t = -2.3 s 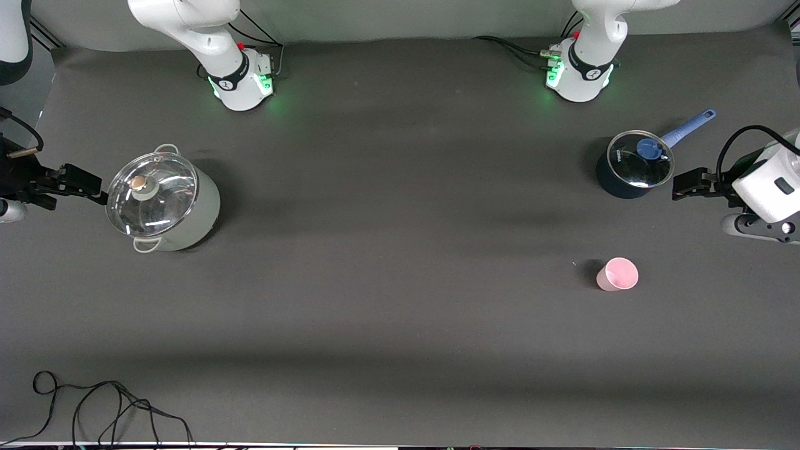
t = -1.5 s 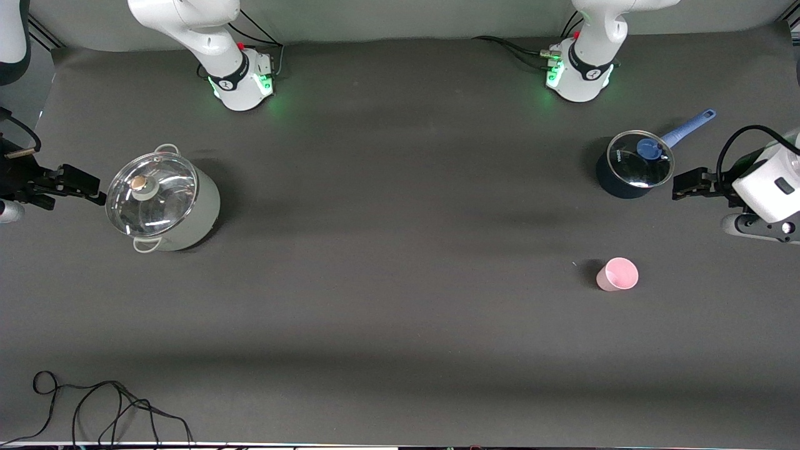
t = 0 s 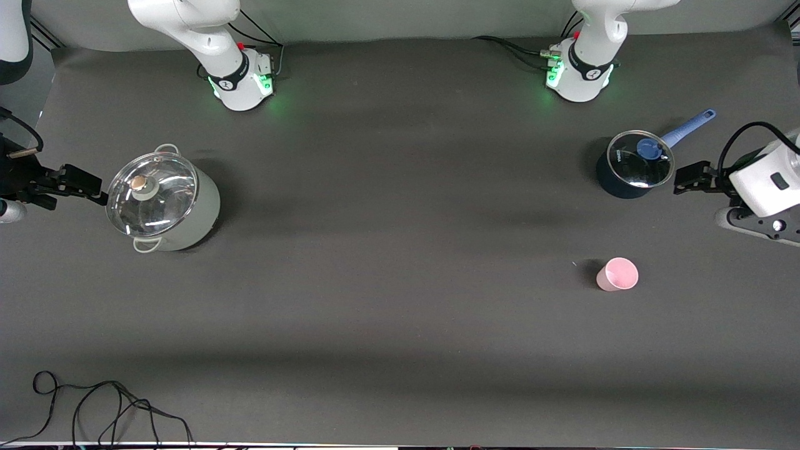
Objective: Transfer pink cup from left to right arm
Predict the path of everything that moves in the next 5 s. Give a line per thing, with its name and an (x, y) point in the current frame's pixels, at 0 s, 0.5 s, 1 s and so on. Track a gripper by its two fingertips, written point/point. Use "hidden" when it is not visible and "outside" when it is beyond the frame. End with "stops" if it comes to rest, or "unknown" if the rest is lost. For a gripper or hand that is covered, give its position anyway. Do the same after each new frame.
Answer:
robot's left gripper: (678, 190)/(729, 202) (725, 193)/(770, 226) (741, 209)/(773, 254) (743, 225)/(764, 270) (730, 243)/(746, 284) (685, 259)/(698, 296) (651, 263)/(661, 296) (634, 263)/(644, 295) (608, 262)/(615, 295) (599, 264)/(606, 296) (594, 268)/(599, 293)

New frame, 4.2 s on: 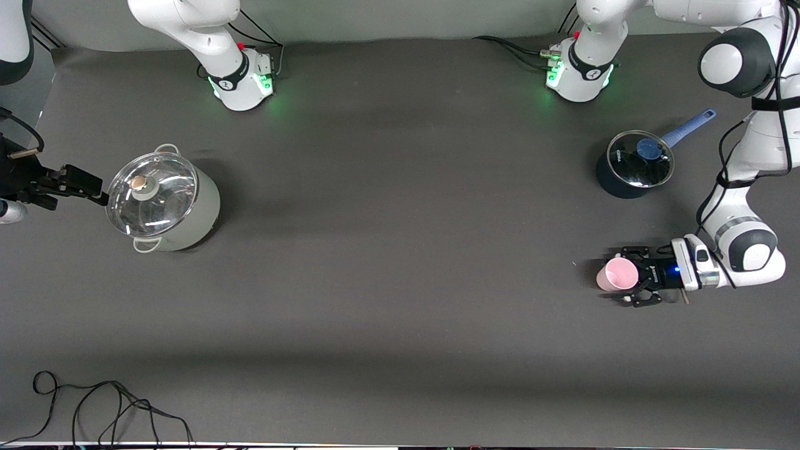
pink cup: (618, 275) (610, 276) (602, 278) (585, 281) (529, 290) (456, 289) (386, 280) (326, 257) (288, 228) (269, 207) (270, 207)
robot's left gripper: (606, 263)/(613, 295) (596, 264)/(602, 296) (590, 270)/(594, 293) (567, 273)/(571, 296) (509, 285)/(513, 310) (437, 282)/(440, 309) (372, 277)/(379, 305) (308, 256)/(317, 286) (271, 227)/(281, 256) (256, 207)/(265, 235) (256, 208)/(266, 236)
robot's right gripper: (57, 205)/(105, 201) (57, 205)/(105, 201) (58, 205)/(105, 202) (58, 205)/(105, 202) (58, 205)/(105, 202) (60, 204)/(107, 203) (96, 183)/(131, 204) (82, 169)/(110, 197) (87, 170)/(115, 197) (111, 180)/(137, 210) (202, 158)/(225, 193)

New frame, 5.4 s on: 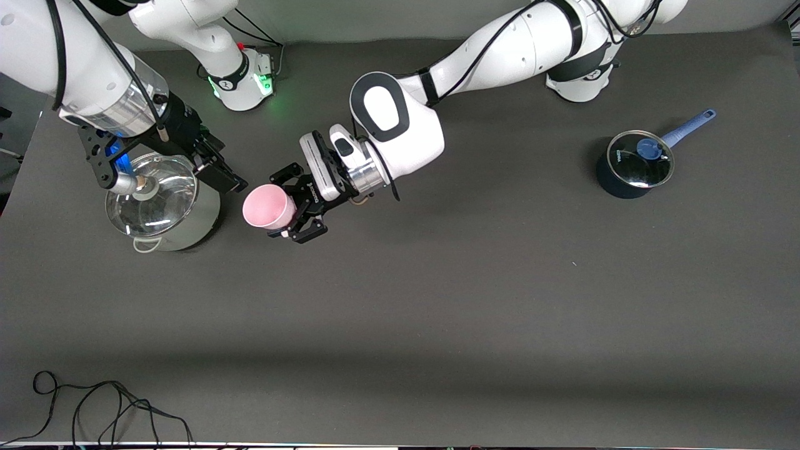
pink cup: (269, 207) (269, 207) (270, 207) (269, 207) (269, 206) (266, 209) (262, 217) (221, 252) (143, 272) (104, 276) (93, 276)
robot's left gripper: (256, 208)/(266, 236) (256, 208)/(266, 236) (256, 207)/(266, 235) (255, 207)/(266, 235) (255, 207)/(265, 235) (254, 208)/(265, 236) (261, 208)/(278, 249) (281, 234)/(300, 274) (327, 262)/(339, 304) (390, 269)/(391, 312) (496, 249)/(486, 291)
robot's right gripper: (221, 151)/(242, 187) (232, 166)/(253, 202) (239, 177)/(258, 212) (252, 186)/(262, 205) (260, 194)/(261, 195) (259, 195)/(260, 196) (253, 201)/(253, 202) (221, 235)/(221, 236) (123, 263)/(124, 264) (93, 268)/(94, 268) (71, 274)/(73, 274)

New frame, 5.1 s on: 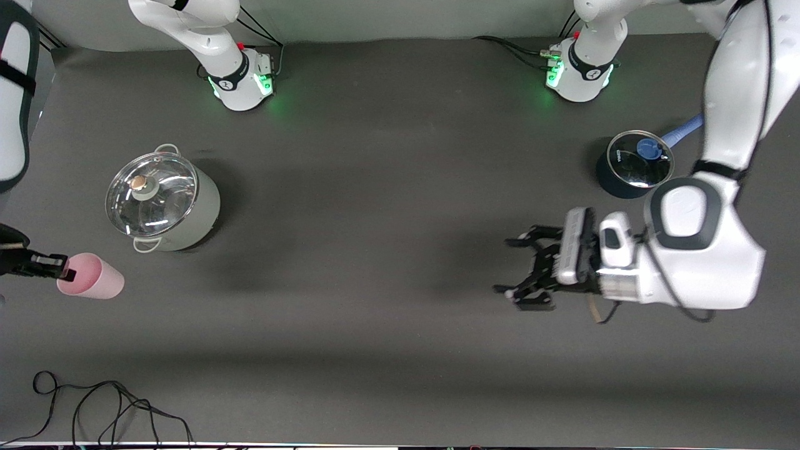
pink cup: (91, 276) (119, 294) (148, 296) (152, 306) (155, 312) stops
robot's left gripper: (507, 243)/(496, 285) (585, 205)/(574, 251) (647, 204)/(652, 252) (647, 177)/(670, 221) (620, 176)/(657, 206) (632, 182)/(675, 207) (631, 195)/(681, 194) (618, 198)/(669, 198) (626, 203)/(679, 205) (621, 203)/(675, 206) (619, 199)/(671, 204)
robot's right gripper: (70, 277)/(71, 277) (101, 296)/(102, 296) (129, 299)/(130, 299) (133, 309)/(134, 309) (138, 315)/(139, 315) (145, 315)/(146, 315) (133, 321)/(150, 317) (104, 304)/(137, 297) (78, 263)/(117, 263) (64, 235)/(105, 237) (61, 211)/(104, 212)

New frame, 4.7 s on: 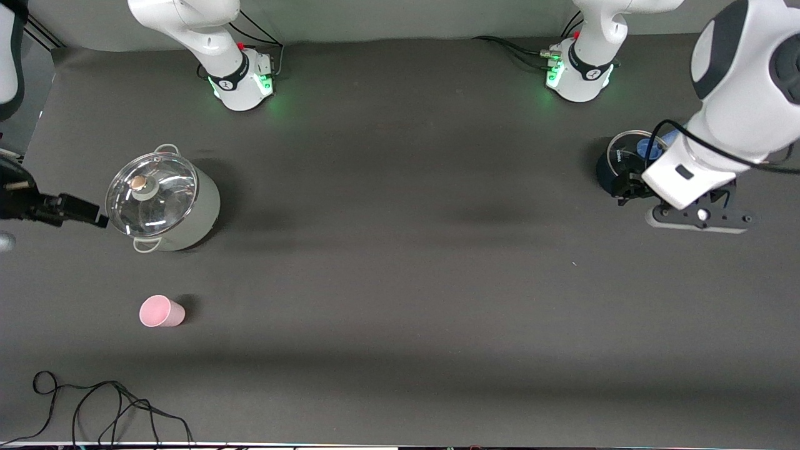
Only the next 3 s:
robot's left gripper: (621, 201)/(674, 205) (621, 204)/(673, 211) (624, 211)/(677, 218) (623, 211)/(676, 218) (628, 206)/(678, 211) (639, 198)/(690, 202) (640, 197)/(691, 201)
robot's right gripper: (63, 221)/(105, 223) (64, 209)/(108, 209) (62, 194)/(106, 194) (63, 194)/(109, 187) stops

